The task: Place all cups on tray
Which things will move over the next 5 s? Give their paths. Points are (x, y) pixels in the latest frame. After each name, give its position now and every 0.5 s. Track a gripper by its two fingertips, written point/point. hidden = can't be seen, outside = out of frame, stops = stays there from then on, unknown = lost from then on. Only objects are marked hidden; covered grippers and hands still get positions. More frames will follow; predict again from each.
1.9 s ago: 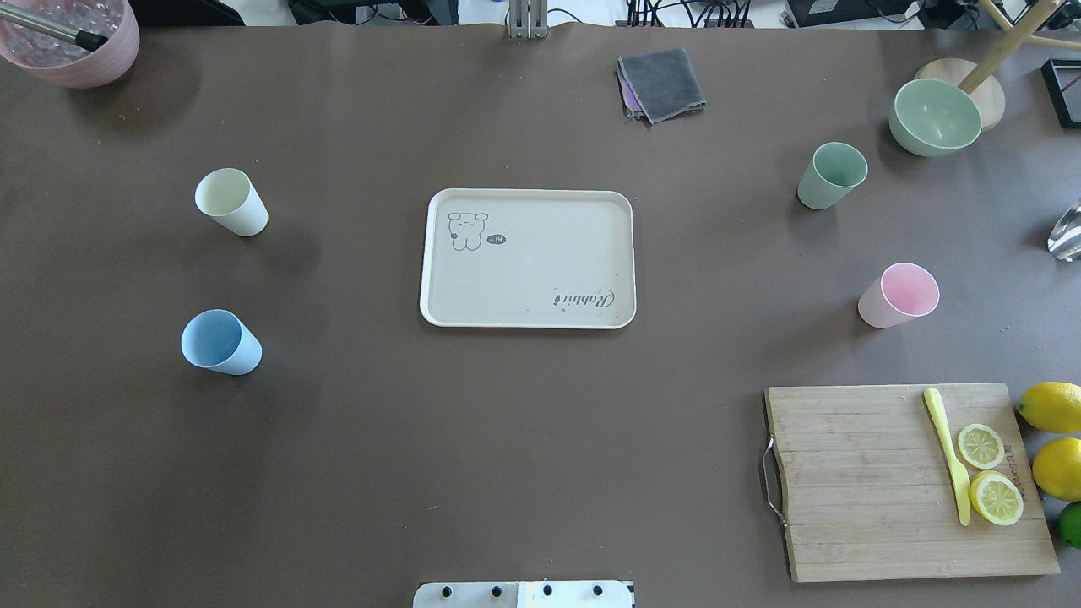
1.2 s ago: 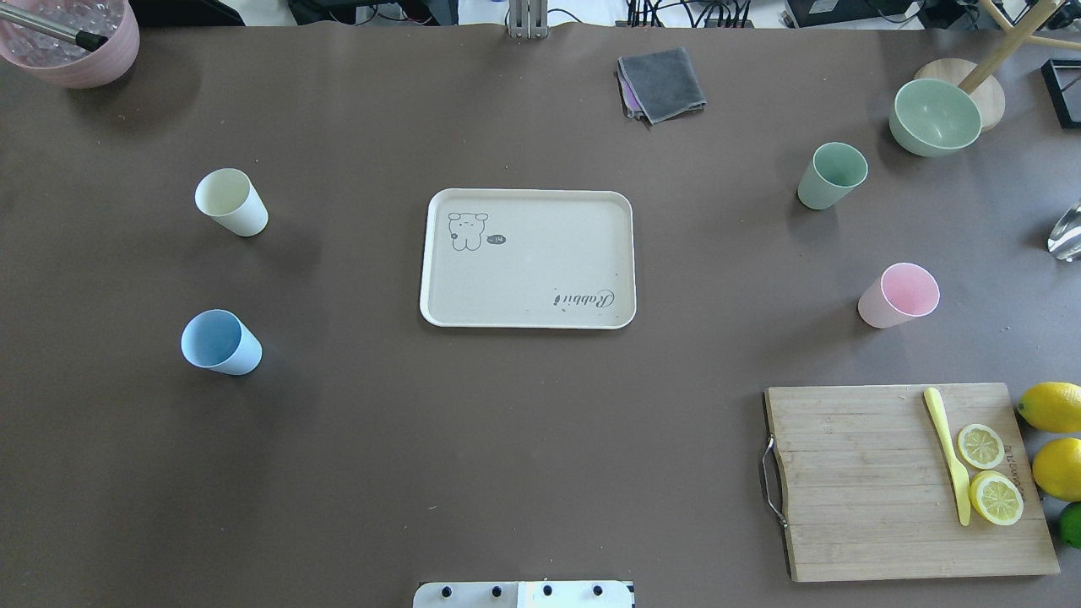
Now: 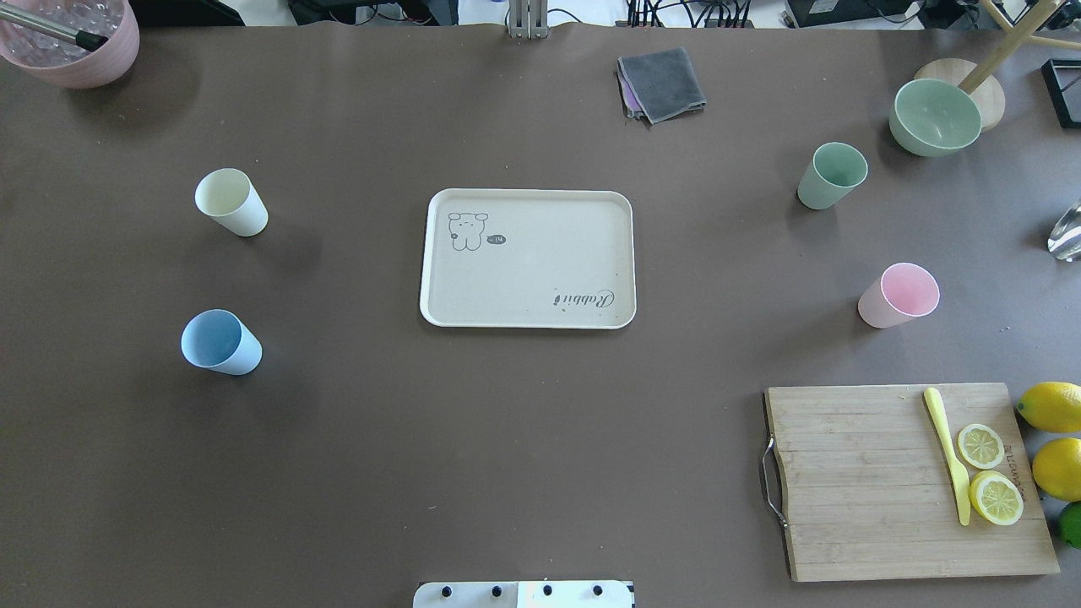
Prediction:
cream cup: (231, 203) (231, 203) (231, 203) (231, 203) (232, 203) (244, 201) (326, 188) (376, 188) (415, 194) (455, 200) (465, 201)
robot's left gripper: outside outside (77, 128)/(130, 145) (161, 157)/(212, 169) (204, 188)/(237, 197) (229, 192)/(231, 192) (336, 184)/(338, 185) (432, 206)/(433, 207) (444, 200)/(458, 201) (387, 158)/(448, 164) (230, 102)/(289, 123)
robot's right gripper: outside outside (1013, 178)/outside (955, 186)/(1021, 183) (952, 187)/(1019, 184) (953, 188)/(1019, 185) (950, 191)/(1017, 188) (947, 195)/(1014, 192) (945, 198)/(1011, 194) (955, 211)/(1021, 208) (956, 254)/(1022, 253)

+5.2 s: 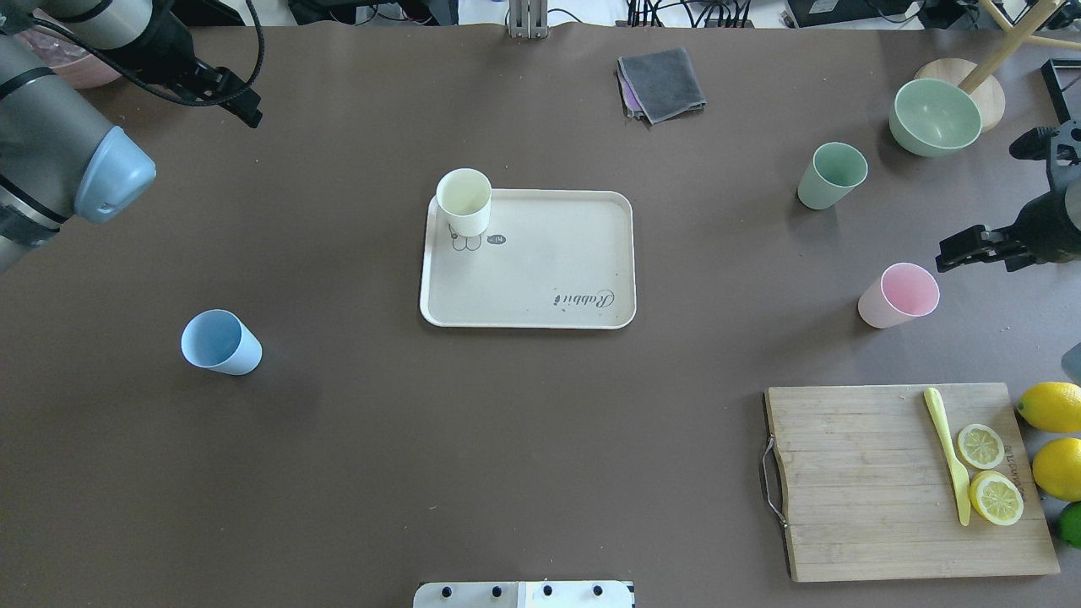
pink cup: (899, 296) (899, 296) (877, 282) (851, 267) (703, 246) (598, 269) (598, 274) stops
robot's left gripper: (198, 98)/(256, 121) (182, 99)/(239, 123) (183, 99)/(240, 123) (184, 98)/(241, 122) (183, 100)/(240, 123) (182, 100)/(240, 123) (183, 100)/(241, 123) (182, 105)/(239, 128) (156, 192)/(216, 208) (135, 305)/(190, 320) (161, 343)/(213, 356)
robot's right gripper: (942, 264)/(1006, 264) (909, 283)/(966, 281) (909, 293)/(923, 292) (868, 268)/(871, 268) (715, 250)/(717, 250) (619, 274)/(621, 275) (611, 276)/(624, 280) (610, 229)/(669, 245) (715, 138)/(782, 149) (846, 109)/(915, 107) (884, 113)/(953, 107)

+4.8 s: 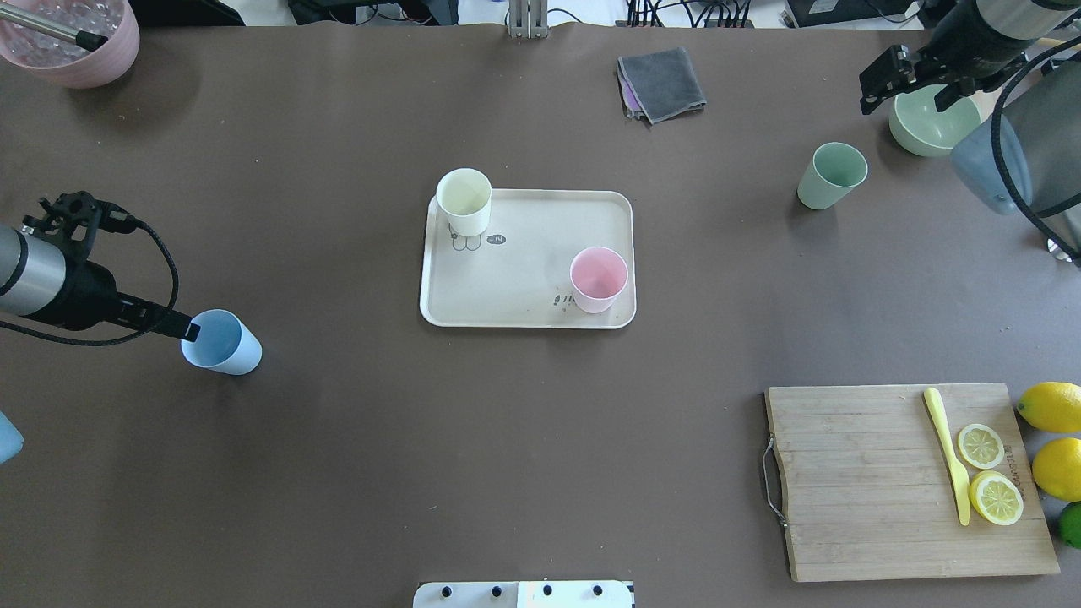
blue cup: (221, 343) (221, 343) (258, 326) (373, 291) (434, 283) (451, 291) stops
green cup: (833, 176) (833, 176) (833, 176) (833, 176) (833, 176) (833, 176) (833, 176) (833, 176) (833, 176) (824, 171) (789, 160)
robot's left gripper: (148, 332)/(202, 346) (175, 348)/(212, 357) (235, 329)/(237, 329) (352, 286)/(354, 286) (424, 280)/(425, 280) (429, 286)/(439, 287) (371, 229)/(423, 235) (249, 163)/(306, 178) (226, 158)/(283, 175) (226, 158)/(282, 175) (201, 142)/(259, 158)
robot's right gripper: (877, 110)/(946, 106) (886, 114)/(955, 108) (892, 119)/(961, 113) (906, 130)/(974, 125) (898, 132)/(962, 126) (894, 131)/(957, 125) (881, 138)/(944, 132) (859, 157)/(920, 152) (845, 173)/(900, 169) (839, 180)/(859, 179) (802, 157)/(804, 157)

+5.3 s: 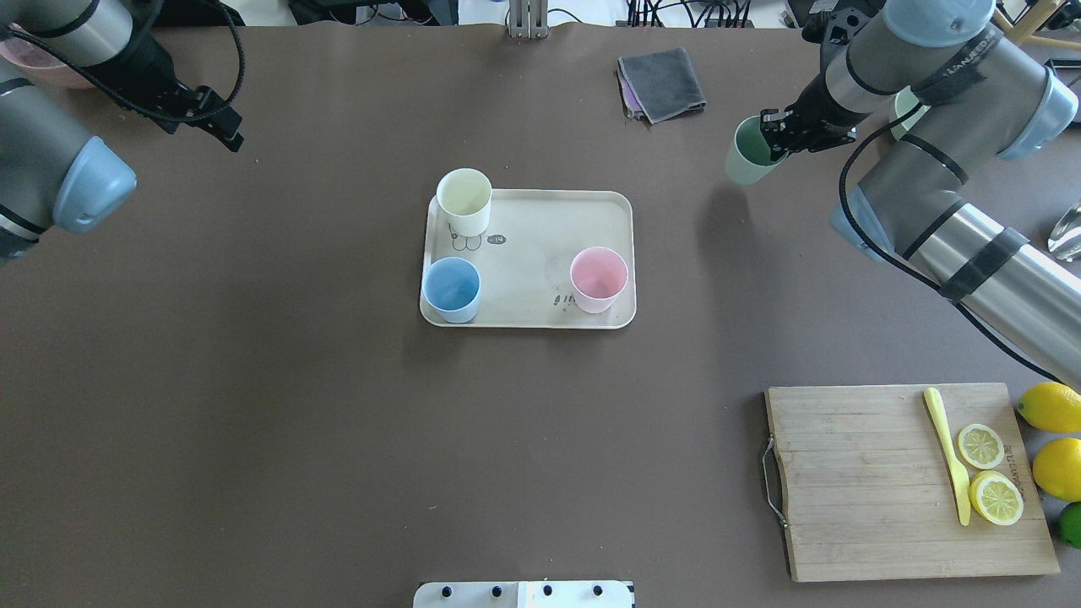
green cup: (757, 150) (654, 185) (589, 206) stops
robot's left gripper: (138, 109)/(198, 130) (58, 82)/(118, 109) (53, 83)/(113, 110) outside/(54, 96) outside outside outside outside stops
robot's right gripper: (748, 155)/(750, 155) (634, 186)/(636, 187) (594, 199)/(624, 207) (630, 138)/(691, 153) (836, 98)/(905, 98) (1078, 156)/outside outside outside outside outside outside

